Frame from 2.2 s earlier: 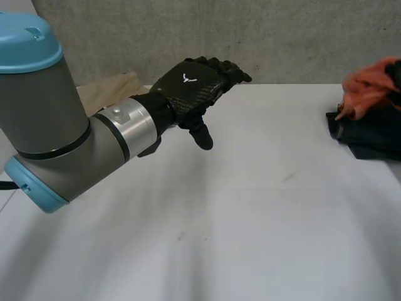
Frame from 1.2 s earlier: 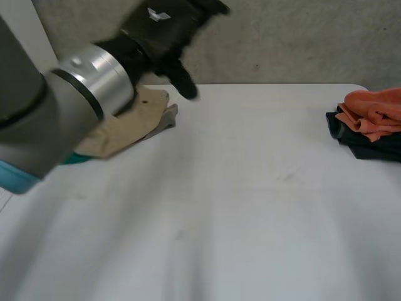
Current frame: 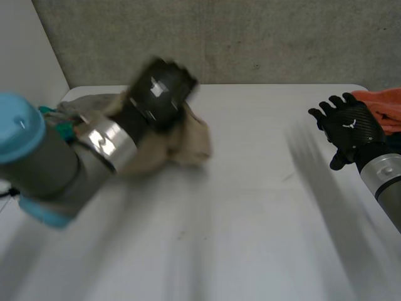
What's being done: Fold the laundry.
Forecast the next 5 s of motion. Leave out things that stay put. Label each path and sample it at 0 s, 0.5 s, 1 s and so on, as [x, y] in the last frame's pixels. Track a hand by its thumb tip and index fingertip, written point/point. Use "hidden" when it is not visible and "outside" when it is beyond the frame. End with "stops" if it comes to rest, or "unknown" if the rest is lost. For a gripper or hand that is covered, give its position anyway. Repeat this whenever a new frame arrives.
khaki shorts: [154, 133] [168, 165] [183, 197] [216, 218] [226, 235] [232, 235] [230, 235] [222, 140] [214, 105] [224, 193] [231, 202]
left robot hand: [179, 122]/[194, 85] [149, 180]/[163, 133] [120, 237]/[133, 181] [117, 220]/[127, 163] [125, 199]/[134, 144] [129, 216]/[133, 182] [127, 186]/[131, 168] [141, 118]/[146, 97] [158, 110]/[166, 88] [143, 256]/[157, 240] [160, 219]/[174, 196]
right robot hand: [334, 167]/[311, 112] [296, 175]/[273, 136] [257, 182]/[235, 159] [304, 219]/[280, 197] [337, 299]/[283, 252] [326, 189]/[274, 144] [241, 181]/[216, 149] [269, 112]/[251, 84] [285, 107]/[276, 85] [311, 238]/[296, 219] [326, 232]/[306, 214]

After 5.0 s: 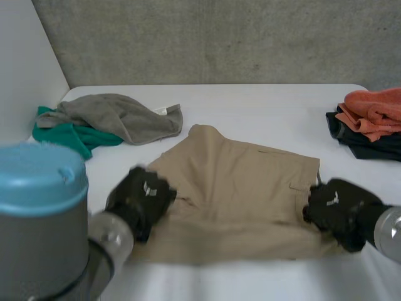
orange towel: [374, 115] [374, 115] [374, 115] [374, 115] [374, 115] [374, 115] [374, 115] [374, 115] [374, 115] [374, 120] [373, 127]
khaki shorts: [231, 202] [237, 171] [247, 169] [251, 172] [227, 176] [227, 176] [229, 181] [236, 153] [243, 126] [300, 110] [374, 104]
left robot hand: [160, 219]/[174, 196] [185, 133]/[198, 109] [178, 119]/[191, 80] [162, 122]/[176, 65] [149, 118]/[159, 50] [206, 167]/[217, 112] [185, 191]/[198, 142] [202, 172]/[225, 116] [219, 154]/[251, 89] [224, 139]/[262, 71] [224, 128]/[265, 56]
right robot hand: [326, 232]/[306, 214] [304, 157]/[291, 125] [320, 157]/[309, 129] [309, 177]/[298, 158] [177, 189]/[166, 171] [270, 169]/[255, 115] [274, 190]/[256, 142] [271, 162]/[256, 123] [268, 134]/[257, 105] outside outside

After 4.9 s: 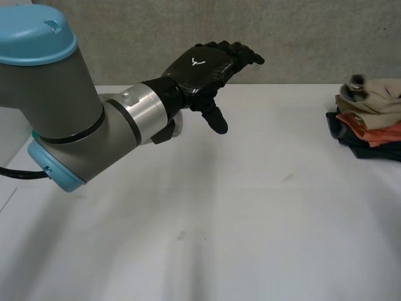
gray towel: [117, 118] [117, 118] [117, 118] [117, 118] [121, 104] [172, 159] [200, 189] [198, 180] [192, 163] [185, 145] [199, 166]
left robot hand: [222, 130]/[261, 61] [233, 116]/[279, 35] [204, 84]/[232, 7] [119, 106]/[127, 80] [103, 78]/[107, 54] [209, 172]/[223, 139] [179, 169]/[200, 126] [167, 142]/[188, 99] [169, 117]/[189, 76] [172, 92]/[190, 53] [151, 149]/[160, 123]
right robot hand: outside outside outside [310, 211]/[278, 159] [311, 200]/[285, 146] [308, 178]/[293, 119] [290, 200]/[263, 148] [275, 197]/[247, 151] [261, 185]/[239, 145] [247, 172]/[230, 139] [262, 161]/[249, 134]

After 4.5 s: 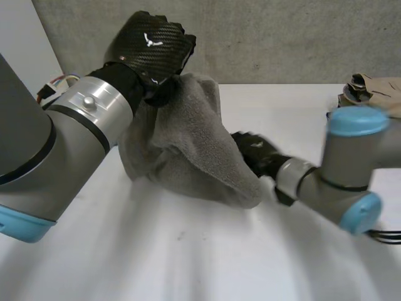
gray towel: [185, 145] [199, 166] [206, 178] [205, 178] [204, 177] [199, 161] [192, 141] [206, 154] [205, 52] [219, 126] [223, 158]
left robot hand: [172, 92]/[190, 53] [151, 149]/[160, 123] [139, 179]/[145, 159] [143, 167]/[152, 146] [146, 156]/[158, 133] [114, 128]/[125, 105] [73, 97]/[82, 73] [77, 108]/[83, 89] outside [114, 172]/[125, 149] [120, 161]/[131, 129]
right robot hand: [247, 172]/[230, 139] [262, 161]/[249, 134] [275, 156]/[262, 128] [285, 161]/[266, 123] [296, 167]/[269, 117] [327, 127]/[304, 86] [364, 76]/[346, 49] [371, 101]/[353, 82] outside [338, 171]/[325, 150] [333, 166]/[318, 137]

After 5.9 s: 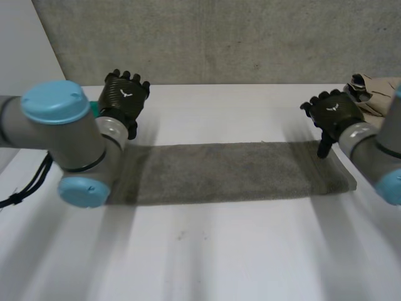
gray towel: [226, 173] [251, 178] [269, 181] [262, 182] [253, 182] [242, 182] [230, 183] [216, 185] [199, 187] stops
left robot hand: [132, 137]/[147, 85] [128, 151]/[143, 93] [124, 163]/[139, 100] [118, 165]/[133, 100] [131, 167]/[145, 103] [149, 176]/[164, 115] [169, 188]/[185, 130] [168, 185]/[182, 128] [136, 162]/[142, 98] [184, 196]/[192, 141] [175, 184]/[197, 126]
right robot hand: [321, 156]/[303, 107] [358, 153]/[343, 119] [365, 154]/[350, 128] [254, 169]/[226, 125] [266, 169]/[256, 148] [279, 180]/[271, 161] [286, 195]/[273, 169] [263, 202]/[241, 166] [195, 198]/[158, 144] [229, 192]/[212, 139] [226, 203]/[202, 151]

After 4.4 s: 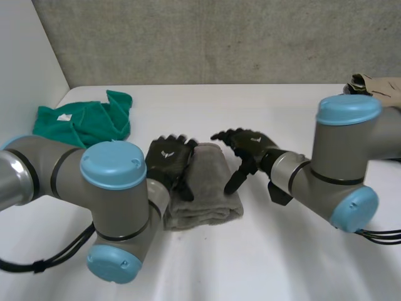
khaki shorts: [374, 105] [374, 105] [374, 105] [374, 105] [374, 105] [373, 115] stops
gray towel: [199, 187] [198, 188] [195, 188] [191, 166] [363, 23] [374, 81] [376, 92] stops
green towel: [82, 128] [82, 128] [82, 128] [82, 128] [82, 128] [82, 128] [82, 128] [82, 128] [102, 136] [194, 187] [232, 208]
left robot hand: [189, 198]/[194, 144] [166, 187]/[184, 130] [209, 173]/[249, 107] [202, 162]/[244, 100] [198, 130]/[235, 58] [205, 151]/[243, 82] [191, 137]/[228, 63] [92, 98]/[106, 43] [103, 145]/[113, 125] [198, 209]/[228, 164] [199, 231]/[232, 171]
right robot hand: [228, 191]/[213, 138] [231, 197]/[207, 144] [209, 228]/[182, 181] [210, 179]/[197, 150] [393, 24]/[385, 8] outside outside [328, 100]/[311, 33] [306, 167]/[280, 113] [316, 164]/[294, 108] [306, 180]/[275, 127]

